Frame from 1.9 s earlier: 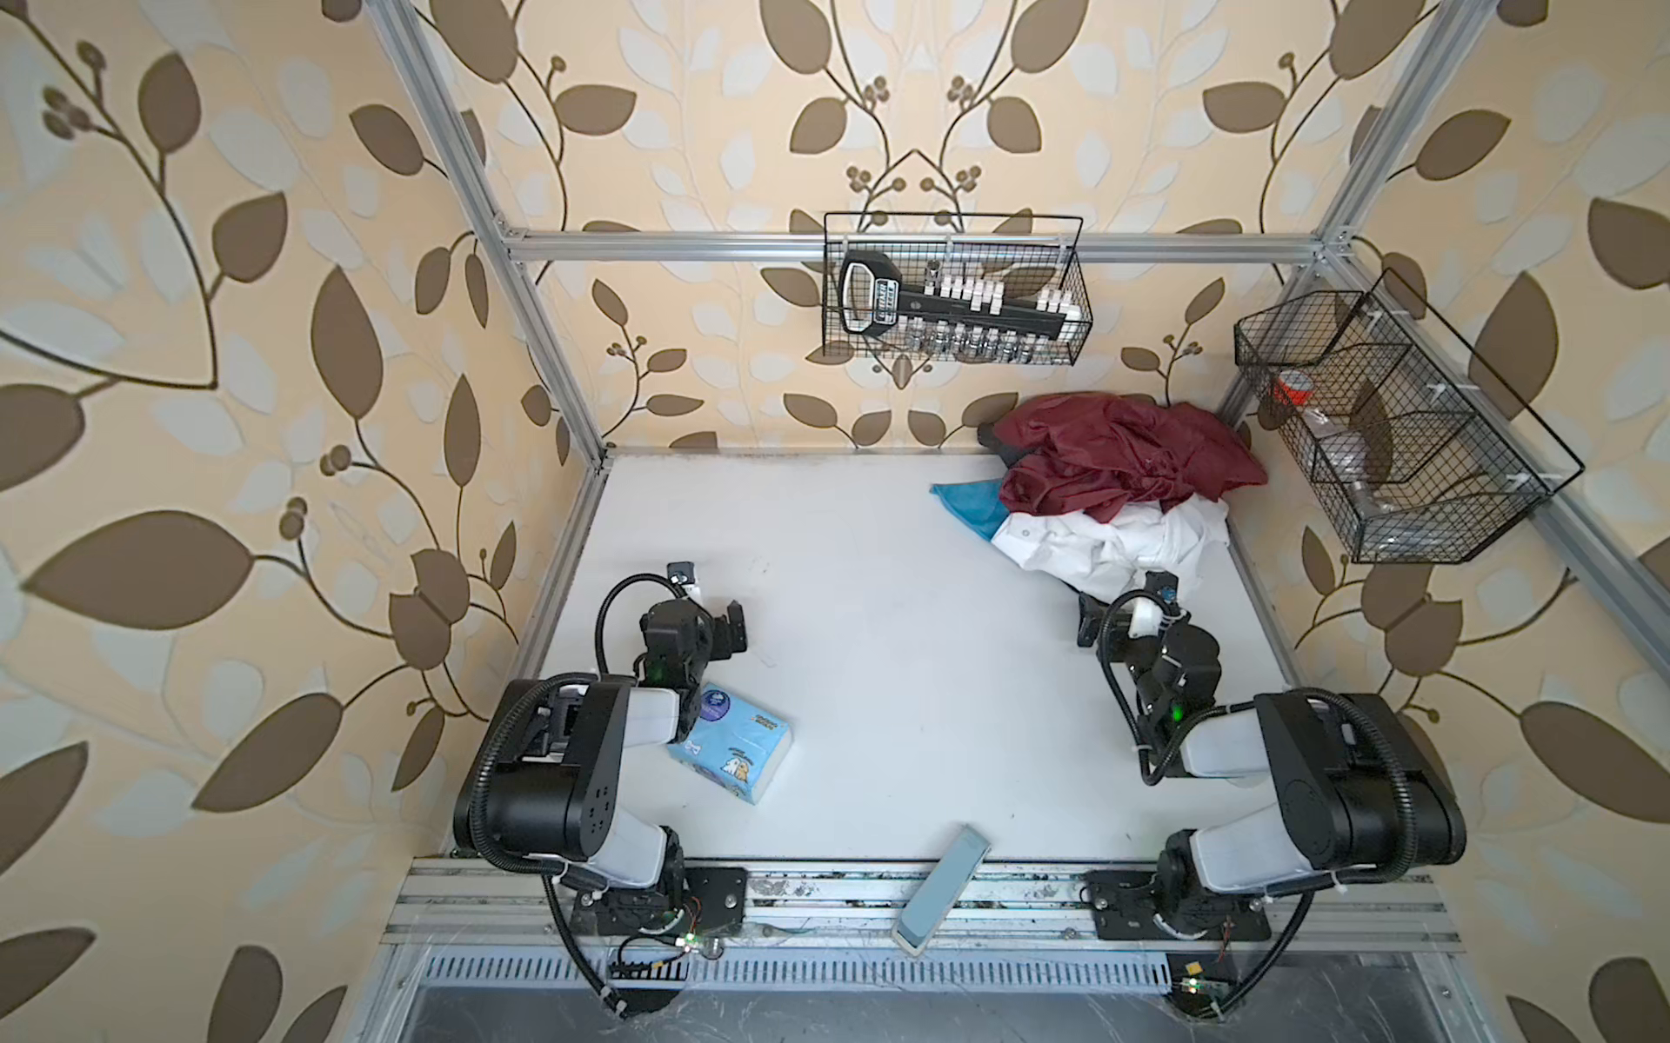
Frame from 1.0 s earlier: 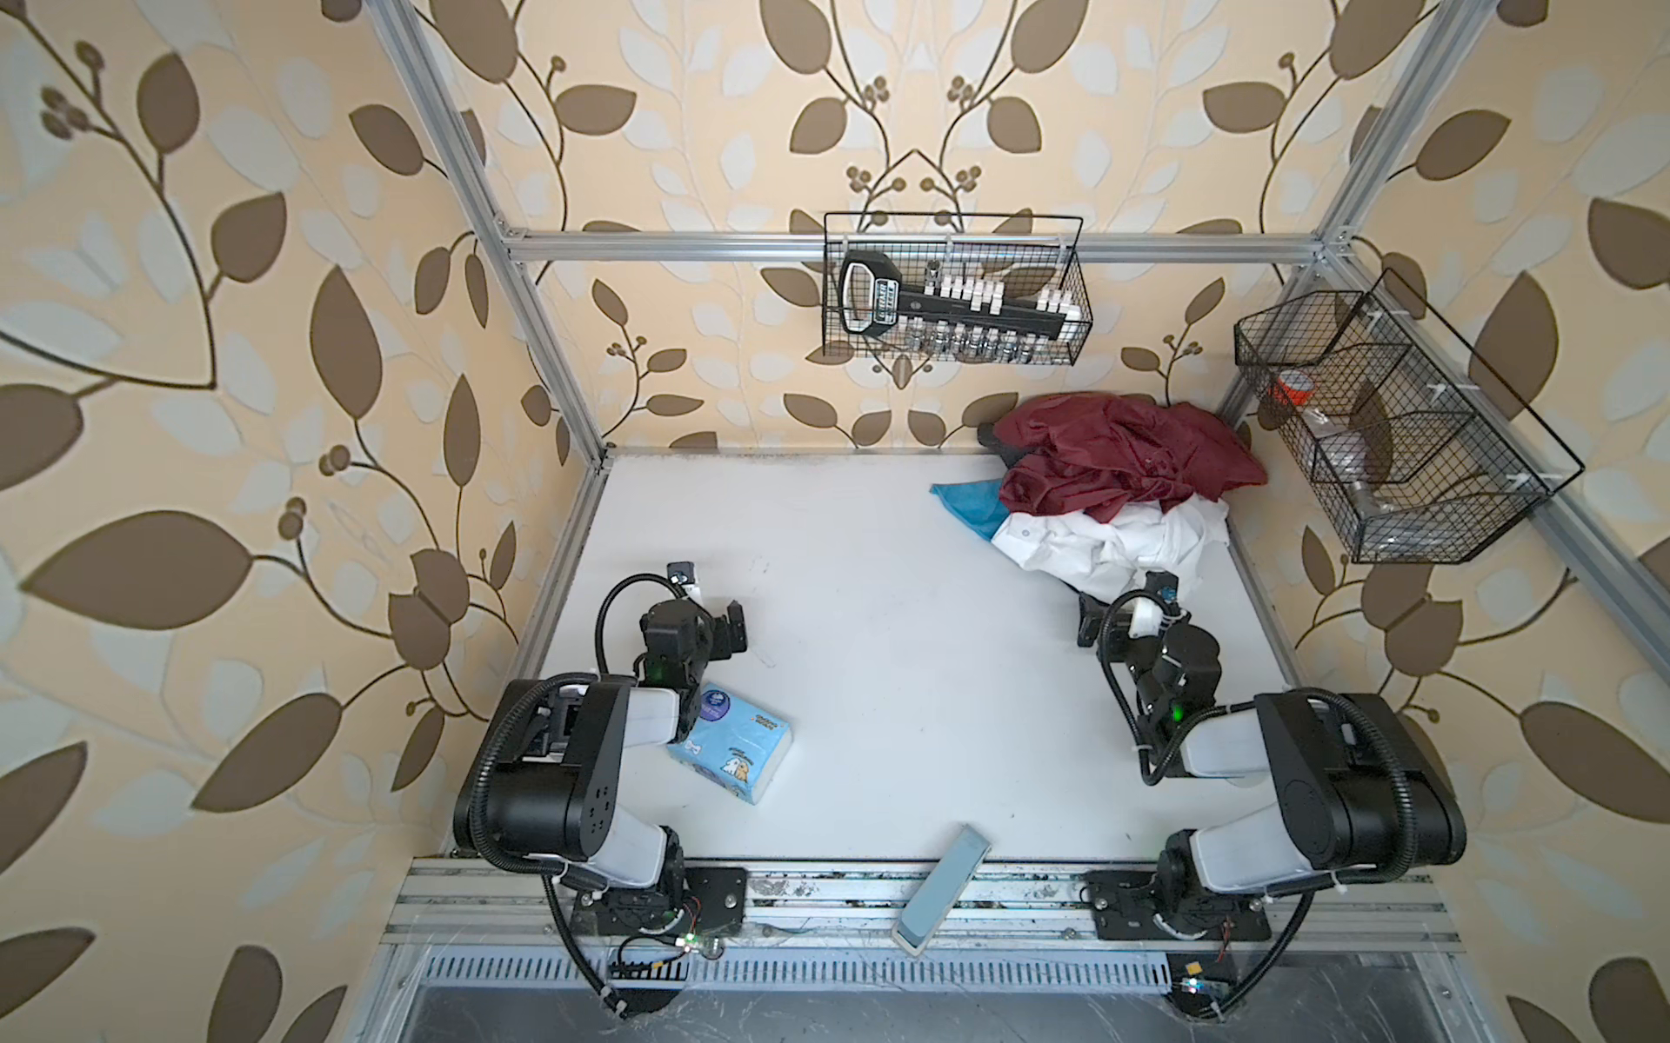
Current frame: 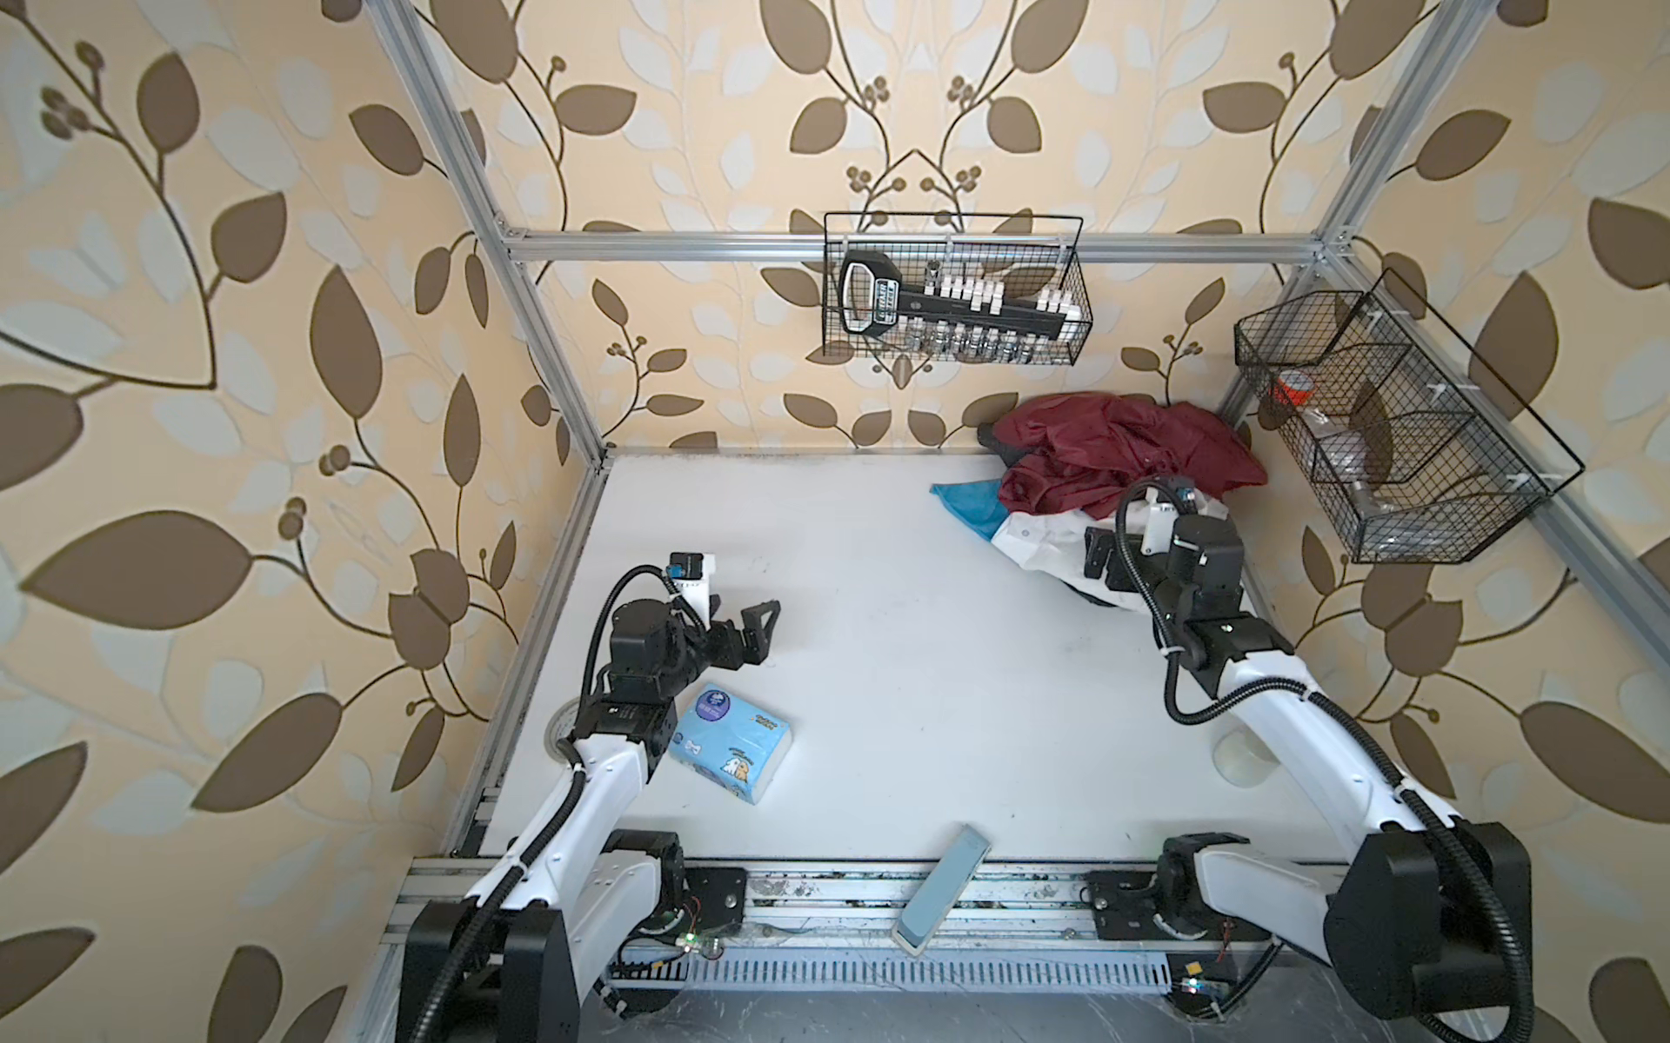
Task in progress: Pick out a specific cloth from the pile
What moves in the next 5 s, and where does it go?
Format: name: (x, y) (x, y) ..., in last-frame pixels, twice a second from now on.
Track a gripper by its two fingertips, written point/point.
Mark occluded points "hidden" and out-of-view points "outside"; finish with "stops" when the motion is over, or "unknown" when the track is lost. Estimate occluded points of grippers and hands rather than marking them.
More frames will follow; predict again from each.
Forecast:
white cloth: (1112, 545) (1112, 545) (1112, 545) (1112, 536) (1164, 497) (1189, 454) (1226, 406) (1278, 344) (1352, 317) (1179, 363) (947, 405)
maroon cloth: (1119, 451) (1119, 451) (1119, 451) (1115, 453) (1087, 456) (1072, 463) (1070, 464) (1070, 464) (1082, 477) stops
left gripper: (710, 595)/(778, 602) (783, 605)/(827, 628) (788, 602)/(830, 631) stops
right gripper: (1088, 529)/(1169, 535) (1099, 529)/(1174, 535) (1096, 529)/(1148, 529) (1124, 510)/(1148, 512) (1180, 470)/(1196, 469) (1232, 432)/(1248, 426) (1286, 400)/(1301, 388) (1374, 346)/(1396, 333) (1521, 284)/(1550, 269) (1307, 302)/(1335, 283) (1031, 314)/(1054, 293)

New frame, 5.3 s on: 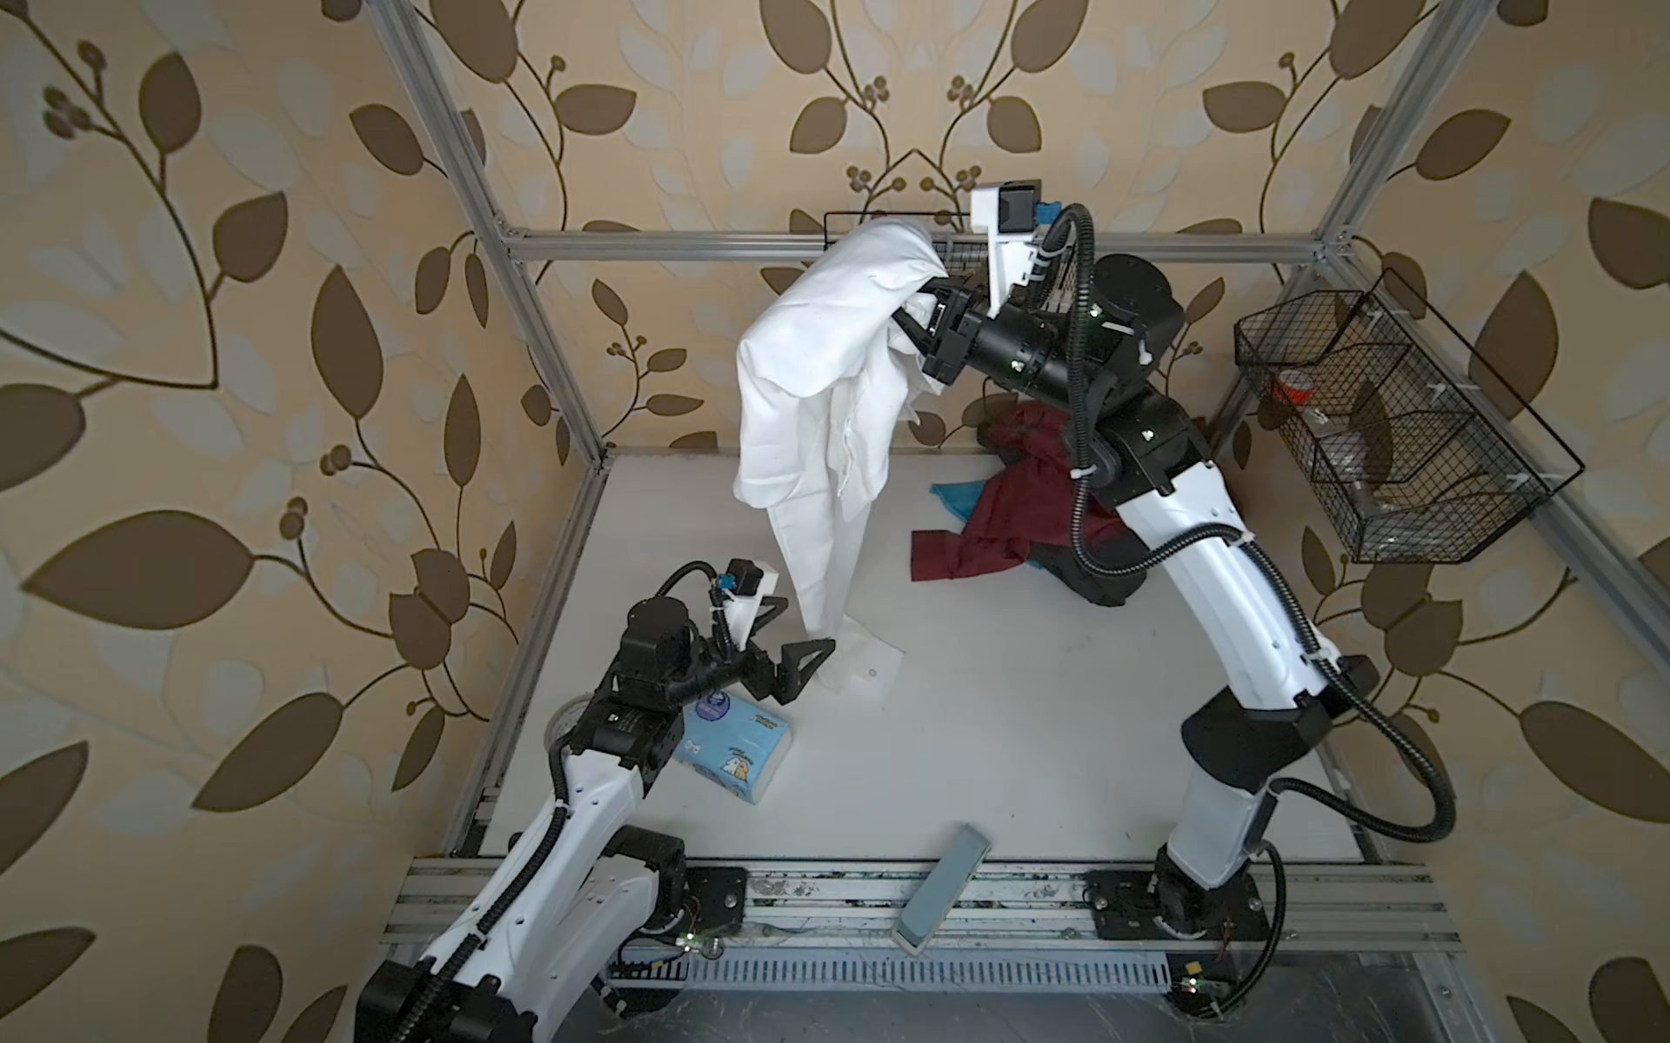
white cloth: (825, 420) (778, 448) (805, 548) (798, 564) (771, 558) (751, 550) stops
left gripper: (788, 600)/(835, 641) (788, 602)/(835, 644) (788, 602)/(835, 645) (788, 602)/(835, 647) (788, 602)/(835, 647) (788, 602)/(835, 647) (789, 602)/(836, 647) (791, 602)/(838, 647) (725, 597)/(789, 618) (655, 600)/(735, 597) (650, 608)/(731, 603)
right gripper: (895, 310)/(916, 289) (817, 352)/(832, 334) (824, 505)/(835, 488) (824, 571)/(836, 551) (796, 587)/(805, 564) (778, 594)/(780, 566) (792, 606)/(794, 569) (874, 584)/(905, 561) (1023, 560)/(1091, 557) (1085, 566)/(1162, 570) (1092, 585)/(1170, 590)

